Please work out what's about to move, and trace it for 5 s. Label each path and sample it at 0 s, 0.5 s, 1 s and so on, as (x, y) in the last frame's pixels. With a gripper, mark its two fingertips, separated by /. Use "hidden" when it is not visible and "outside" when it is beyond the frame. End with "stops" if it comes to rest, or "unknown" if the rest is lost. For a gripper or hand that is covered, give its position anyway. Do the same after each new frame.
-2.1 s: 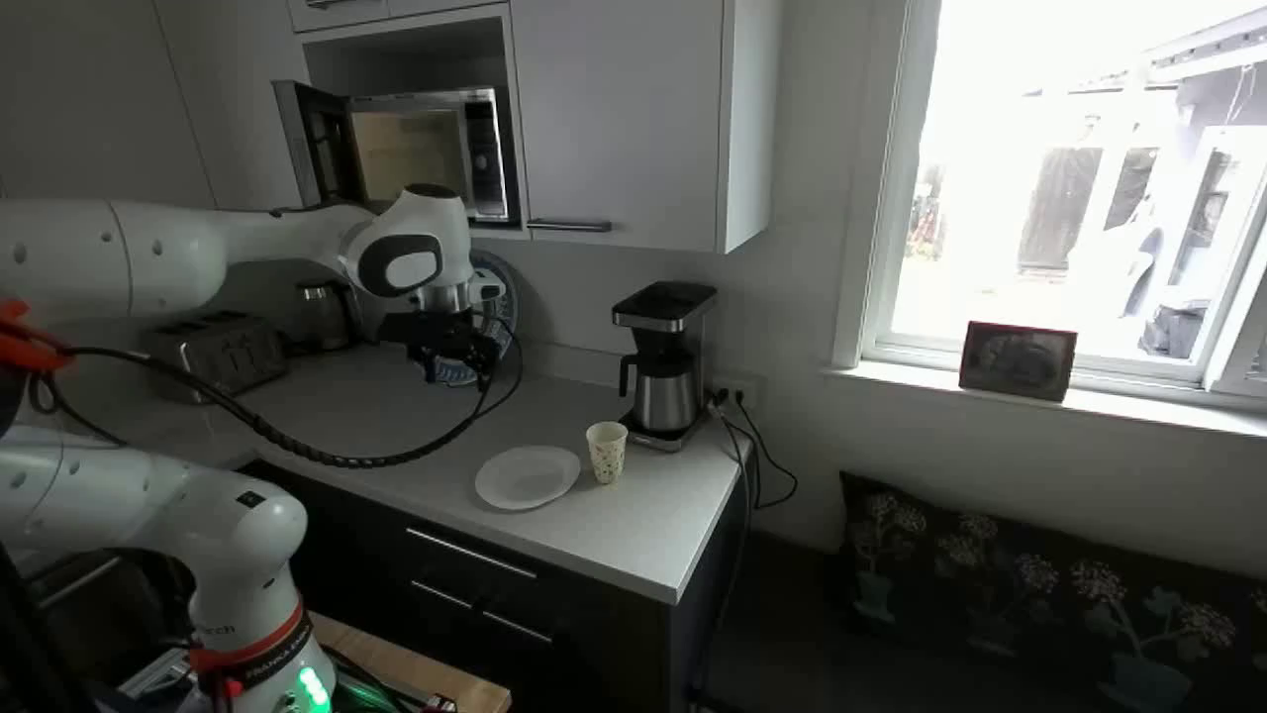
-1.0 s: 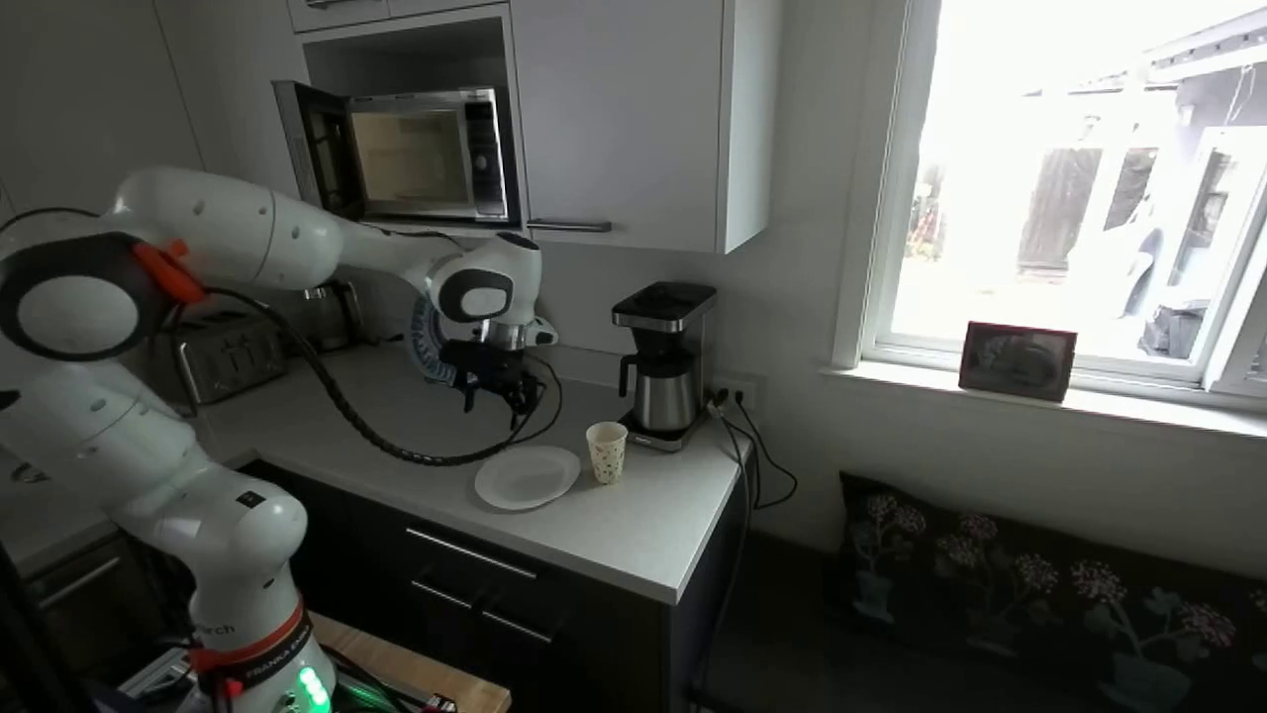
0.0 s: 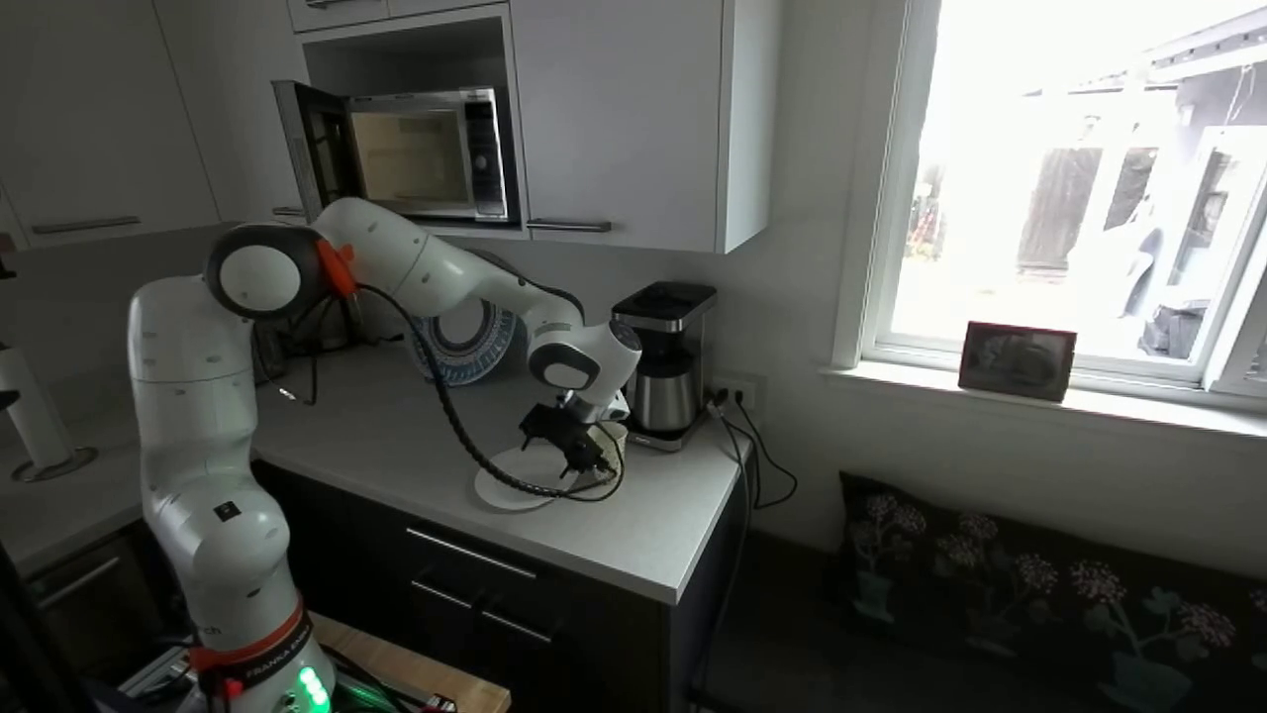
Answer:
white plate: (527, 477) (527, 477) (527, 477) (527, 477) (527, 477) (527, 477) (518, 473) (498, 460) (470, 441) (451, 416) (437, 386)
gripper: (562, 476)/(526, 451) (560, 492)/(530, 462) (566, 496)/(541, 462) (565, 496)/(542, 460) (565, 495)/(544, 459) (569, 496)/(548, 461) (556, 491)/(546, 475) (532, 473)/(531, 472) (509, 453)/(508, 452) (487, 412)/(486, 411) (481, 391)/(481, 391)

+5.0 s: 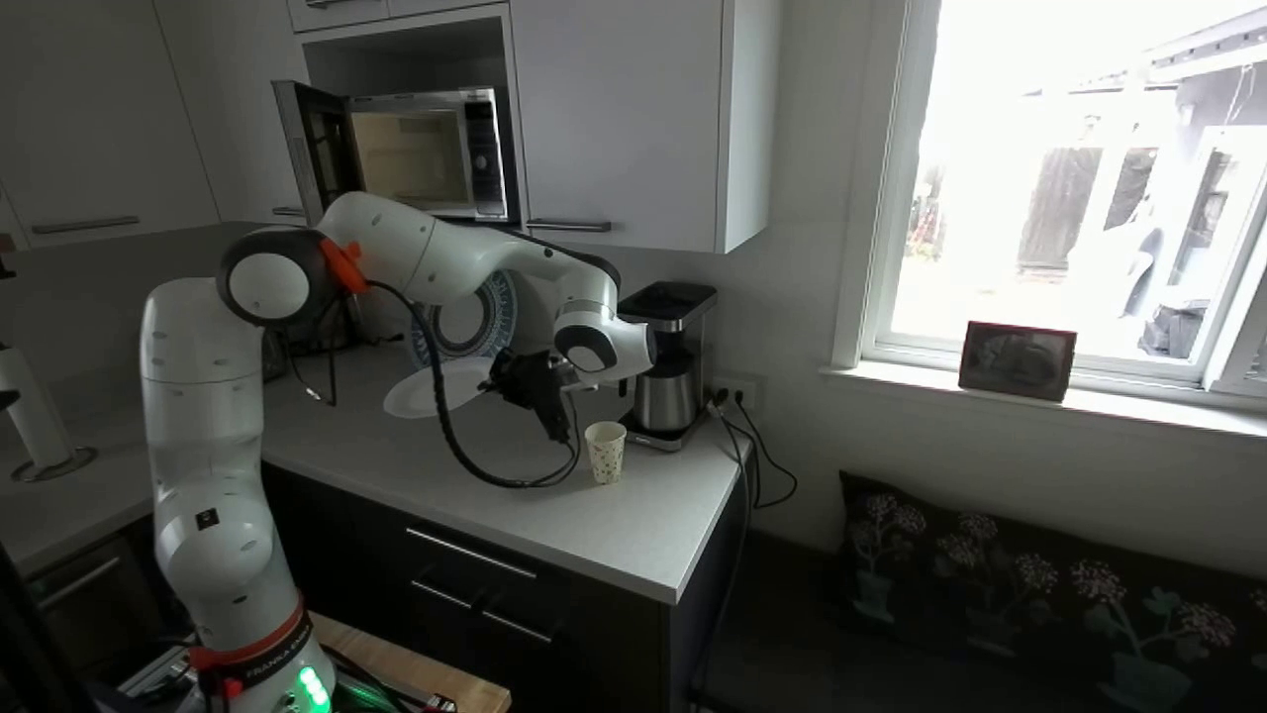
white plate: (437, 386) (440, 376) (443, 352) (440, 322) (434, 317) (432, 315) (415, 290) (424, 271) (427, 263) (414, 247) (399, 221)
gripper: (481, 391)/(481, 391) (480, 392)/(479, 392) (480, 360)/(480, 359) (470, 330)/(470, 329) (468, 330)/(468, 330) (466, 328)/(465, 327) (449, 300)/(449, 299) (454, 280)/(454, 279) (451, 273)/(451, 272) (440, 262)/(440, 261) (426, 229)/(425, 228)

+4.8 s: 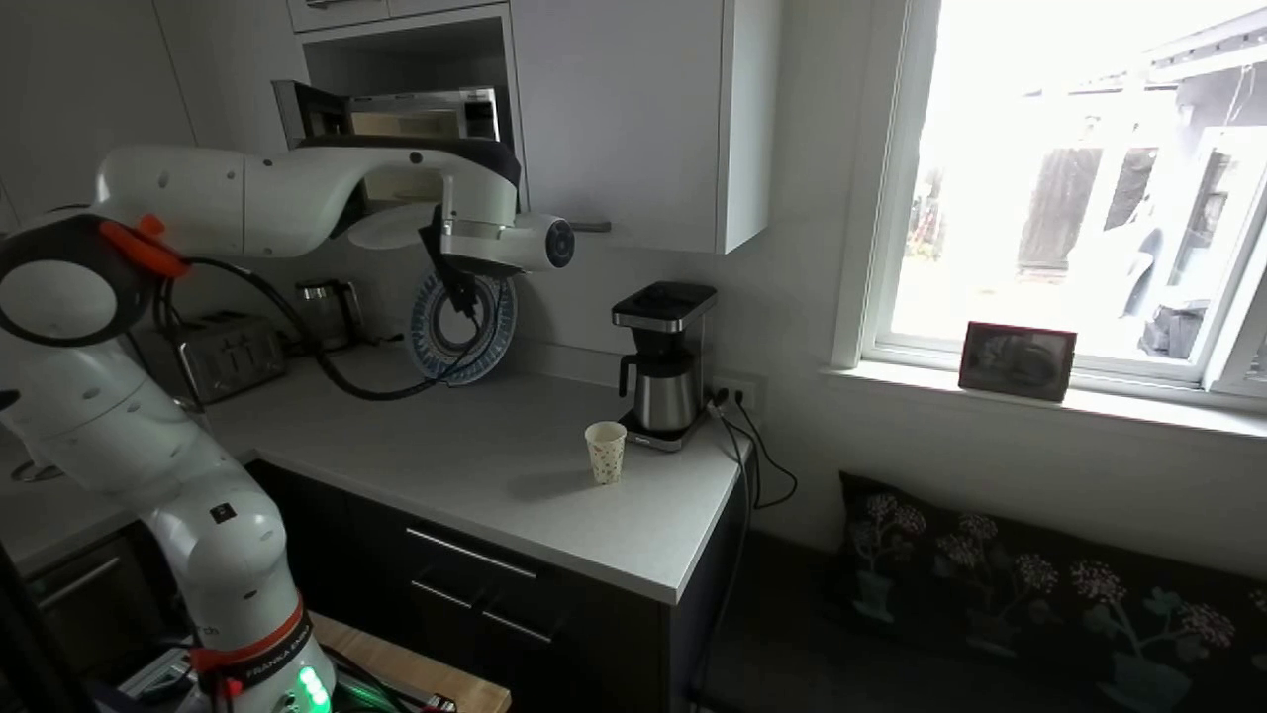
white plate: (400, 226) (399, 213) (399, 205) (400, 204) (403, 202) (411, 193) (418, 180) stops
gripper: (430, 240)/(430, 240) (424, 220)/(424, 220) (421, 219)/(421, 218) (423, 219)/(423, 218) (429, 216)/(429, 215) (428, 206)/(428, 205) (423, 199)/(422, 198) (422, 195)/(422, 195) (423, 193)/(423, 192) (430, 190)/(429, 190) (438, 193)/(438, 193)

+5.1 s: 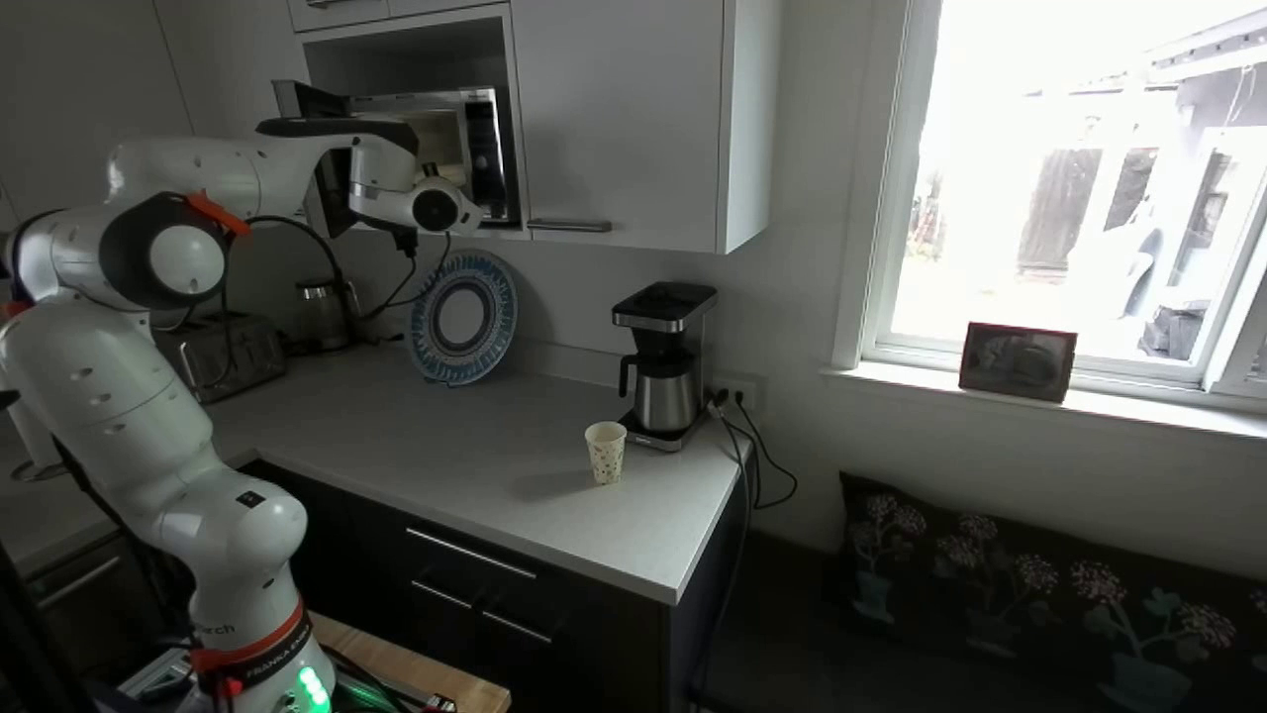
gripper: (438, 193)/(438, 193) (443, 190)/(443, 190) (445, 194)/(445, 193) (448, 194)/(442, 176) (453, 193)/(438, 154) (455, 176)/(433, 137) (452, 176)/(426, 136) (453, 173)/(427, 131) (428, 166)/(397, 125) (386, 157)/(342, 116) (382, 161)/(336, 123)

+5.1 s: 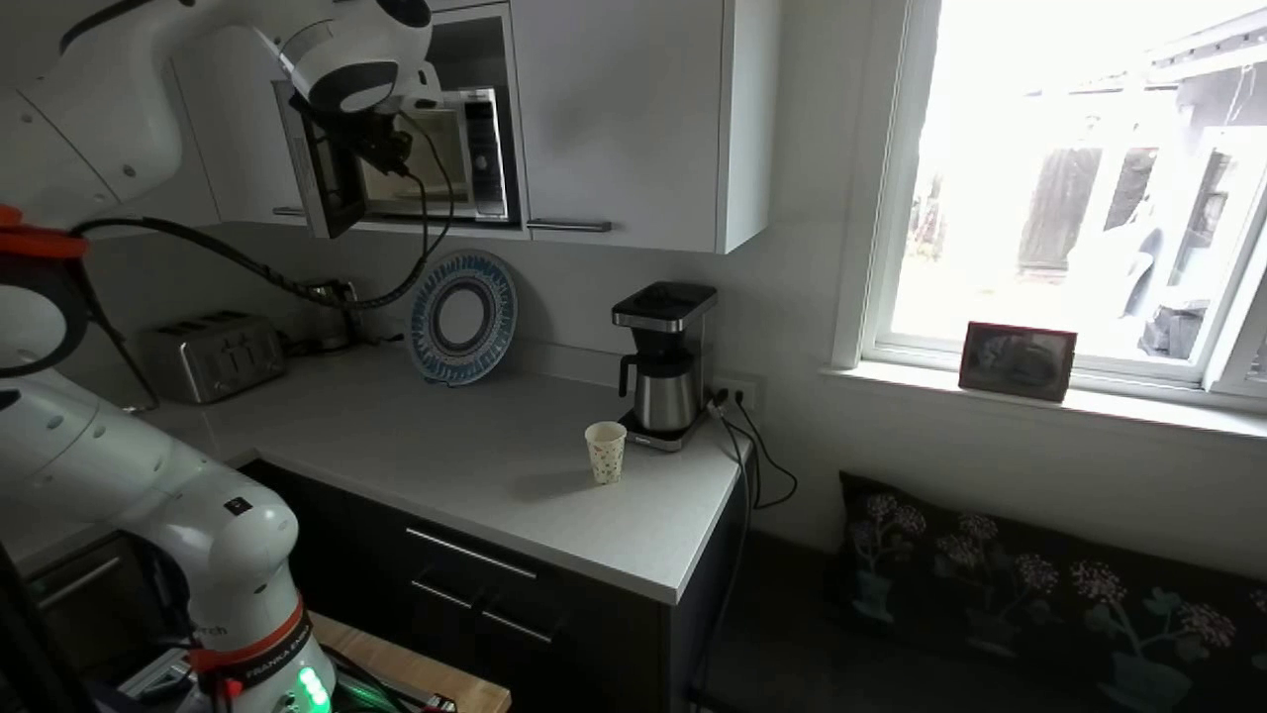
microwave door: (321, 158) (321, 158) (321, 158) (321, 158) (321, 158) (321, 158) (321, 158) (326, 158) (341, 158) (359, 157) (380, 156)
gripper: (383, 165)/(334, 130) (350, 155)/(290, 134) (330, 145)/(266, 137) (326, 144)/(263, 139) (315, 121)/(255, 129) (293, 121)/(246, 132) (270, 121)/(257, 125) (282, 119)/(282, 120) (314, 119)/(314, 119) (356, 128)/(356, 129) (390, 125)/(381, 129)

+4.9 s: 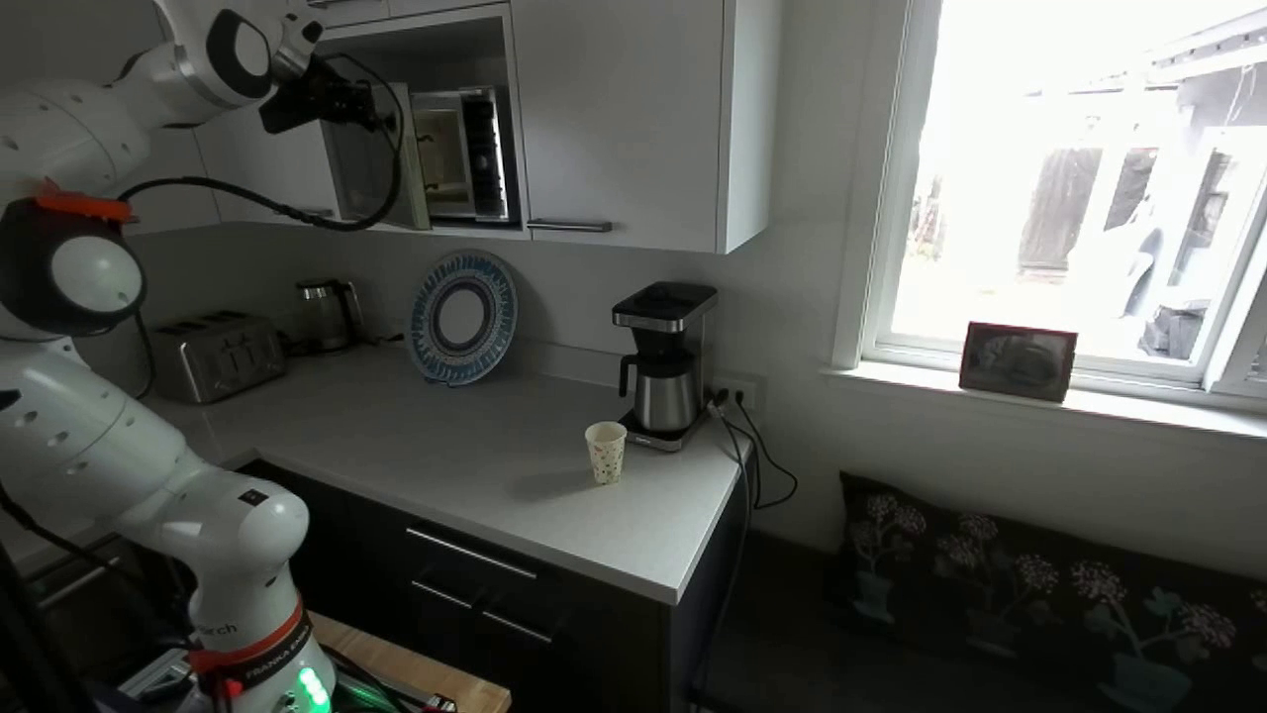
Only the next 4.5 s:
microwave door: (378, 156) (390, 155) (390, 155) (396, 155) (401, 155) stops
gripper: (384, 127)/(378, 129) (410, 119)/(386, 129) (413, 116)/(384, 127) (446, 131)/(420, 134) (446, 134)/(428, 133) (447, 133)/(444, 132) (454, 131)/(443, 131) (463, 120)/(440, 124) (458, 122)/(442, 124) (445, 122)/(443, 122)

